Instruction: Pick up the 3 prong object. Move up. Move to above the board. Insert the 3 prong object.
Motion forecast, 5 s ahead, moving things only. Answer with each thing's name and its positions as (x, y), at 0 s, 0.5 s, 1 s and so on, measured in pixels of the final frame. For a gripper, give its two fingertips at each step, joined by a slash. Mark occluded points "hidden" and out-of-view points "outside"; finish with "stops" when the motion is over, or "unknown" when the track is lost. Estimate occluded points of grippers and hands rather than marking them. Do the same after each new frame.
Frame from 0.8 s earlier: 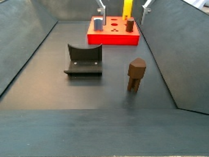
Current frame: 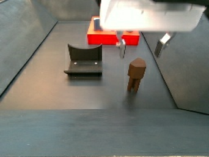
brown three-prong peg: (136, 74) (136, 73) (138, 72) (139, 70) (140, 65) (142, 52) (142, 34) (142, 17) (142, 4) hidden hidden
gripper: (124, 56)/(155, 55) (126, 71)/(155, 70) (134, 71)/(147, 70) (134, 70)/(147, 69) (132, 65)/(146, 65) (135, 51)/(150, 51) (134, 33)/(150, 33) (134, 5)/(153, 5) outside outside outside

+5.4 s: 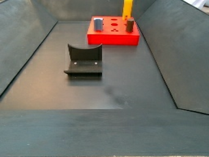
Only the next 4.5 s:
brown three-prong peg: hidden hidden hidden hidden (119, 1) (118, 4) (118, 9) (117, 13) (116, 18) (115, 23)
gripper: outside outside outside outside outside outside (113, 2)/(122, 1) (112, 12)/(120, 11) (111, 16)/(119, 15) (111, 23)/(118, 22)

